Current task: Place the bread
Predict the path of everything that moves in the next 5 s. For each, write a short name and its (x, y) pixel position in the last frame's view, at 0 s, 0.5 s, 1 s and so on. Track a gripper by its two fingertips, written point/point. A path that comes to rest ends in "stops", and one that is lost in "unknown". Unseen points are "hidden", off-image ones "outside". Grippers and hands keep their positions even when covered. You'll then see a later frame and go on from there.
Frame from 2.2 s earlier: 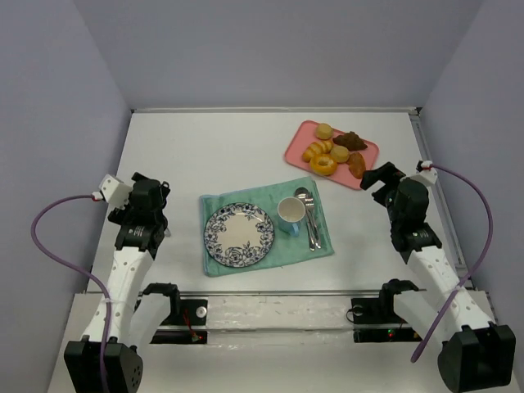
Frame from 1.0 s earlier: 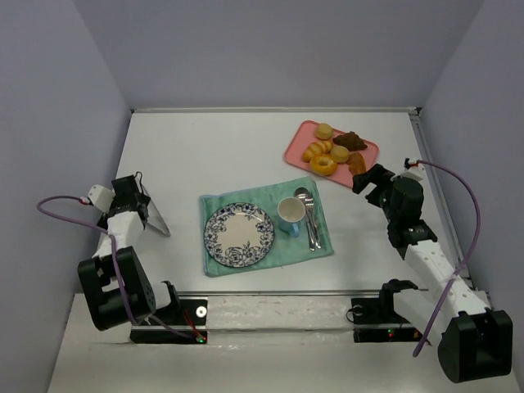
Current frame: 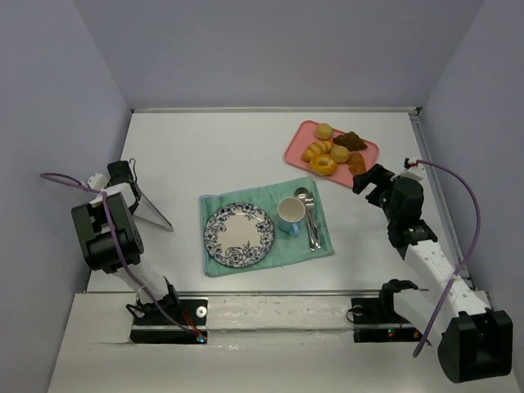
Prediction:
metal tongs: (141, 203) (152, 174) (212, 161) (225, 168) (230, 173) (228, 171) (228, 168) (250, 155) (306, 146) (332, 168) (330, 169)
robot's left gripper: (125, 215)/(126, 214) (139, 174)/(139, 174) (207, 149)/(207, 149) (221, 158)/(221, 158) (230, 165)/(230, 165) (229, 164)/(229, 164) (226, 162)/(230, 170) (214, 160)/(229, 173) (186, 163)/(209, 160) (175, 173)/(199, 162) (174, 175)/(198, 163)
robot's right gripper: (355, 175)/(377, 186) (349, 176)/(372, 182) (285, 213)/(297, 194) (244, 229)/(242, 198) (231, 220)/(223, 194) (228, 216)/(221, 197) (224, 206)/(222, 198) (241, 184)/(239, 176) (306, 163)/(318, 162) (329, 181)/(343, 180) (326, 186)/(340, 182)

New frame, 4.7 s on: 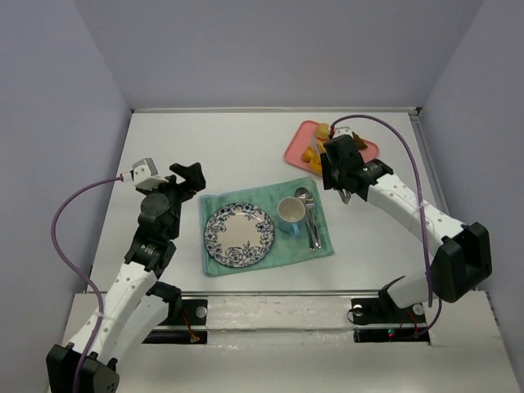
metal tongs: (332, 165) (330, 171) (331, 181) (330, 183) (329, 182) (336, 164) (304, 158) (276, 192) (258, 228) (260, 228) (259, 203)
ring-shaped yellow bread: (323, 165) hidden hidden hidden hidden (334, 134) (293, 134) (254, 176) (227, 223) (232, 222) (232, 222)
robot's right gripper: (329, 180)/(343, 178) (325, 187)/(339, 183) (331, 194)/(342, 190) (327, 199)/(338, 194) (332, 194)/(338, 191) (338, 176)/(343, 174) (320, 165)/(325, 162) (272, 211)/(275, 205) (268, 239)/(270, 233) (266, 246)/(270, 233) (263, 217)/(269, 209)

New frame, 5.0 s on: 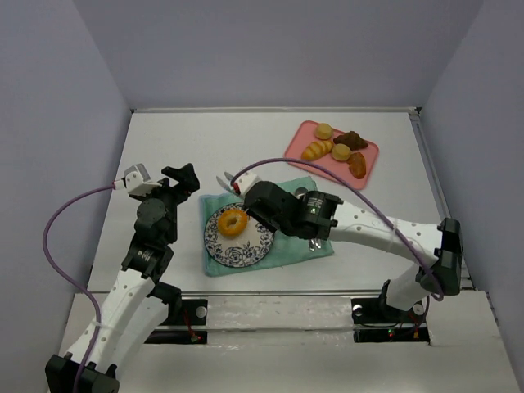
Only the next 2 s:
metal tongs: (259, 201) (320, 160) (354, 197) (380, 224) (380, 224)
robot's right gripper: (265, 213)/(271, 205) (319, 171)/(328, 170) (365, 219)/(373, 224) (357, 231)/(378, 248) (377, 196)/(400, 216)

